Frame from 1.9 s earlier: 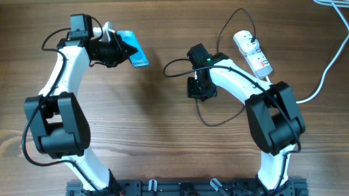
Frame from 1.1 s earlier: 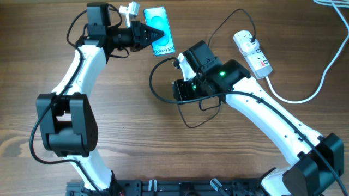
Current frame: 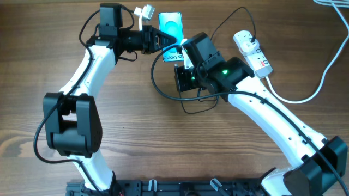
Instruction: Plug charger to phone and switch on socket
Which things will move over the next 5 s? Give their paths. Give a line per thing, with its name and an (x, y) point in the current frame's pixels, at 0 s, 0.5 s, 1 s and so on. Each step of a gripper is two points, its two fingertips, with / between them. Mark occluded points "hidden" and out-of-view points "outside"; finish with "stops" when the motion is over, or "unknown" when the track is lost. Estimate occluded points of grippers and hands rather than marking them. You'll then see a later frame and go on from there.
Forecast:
blue-screen smartphone: (172, 37) (172, 38) (177, 39) (176, 39) (175, 38) (174, 39) (173, 46) (181, 66) (187, 77) (191, 79) (196, 80)
black charger cable: (213, 66) (213, 66) (213, 66) (213, 65) (212, 65) (212, 66) (212, 68) (215, 74) (220, 77) (222, 78) (226, 78)
robot's left gripper: (175, 41)/(175, 41) (176, 41)/(176, 41) (180, 43)/(180, 43) (180, 43)/(180, 43) (179, 43)/(179, 43) (178, 43)/(178, 43) (177, 48)/(177, 48) (182, 70)/(182, 70) (188, 80)/(189, 80) (188, 83)/(192, 82) (184, 82)/(195, 79)
robot's right gripper: (178, 78)/(178, 78) (178, 79)/(178, 79) (178, 79)/(178, 79) (179, 77)/(180, 77) (178, 76)/(178, 76) (177, 75)/(178, 75) (177, 71)/(194, 68) (235, 63)/(265, 73) (224, 67)/(252, 77) (221, 71)/(249, 81) (221, 72)/(249, 81)

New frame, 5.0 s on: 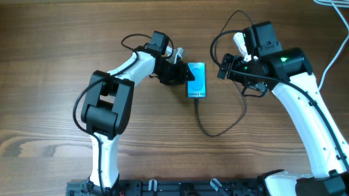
robot's left gripper: (184, 82)/(194, 80) (143, 59)/(163, 51) stops
robot's right gripper: (221, 71)/(249, 81) (253, 50)/(277, 65) (278, 41)/(300, 58) (268, 46)/(289, 58) (260, 48)/(280, 61) (261, 51)/(281, 64) (261, 51)/(280, 64) (260, 50)/(280, 64) (256, 54)/(275, 68) (263, 44)/(289, 59) (255, 92)/(289, 102)

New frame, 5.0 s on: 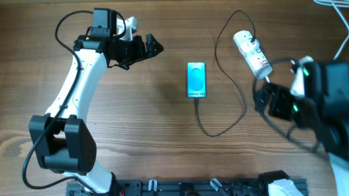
robot's right gripper: (257, 96)/(291, 105) (265, 126)/(298, 132) (266, 126)/(300, 133) (264, 108)/(299, 106) (247, 102)/(279, 95) (244, 102)/(275, 95) (249, 101)/(280, 98) (253, 100)/(284, 99) stops

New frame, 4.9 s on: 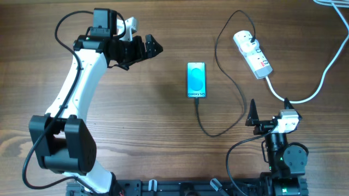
robot's left gripper: (141, 57)/(162, 50) (132, 72)/(157, 68) (132, 88)/(156, 87) (128, 96)/(152, 100) (120, 105)/(145, 111) (111, 101)/(137, 107) (92, 105)/(120, 102) (92, 105)/(121, 103) stops

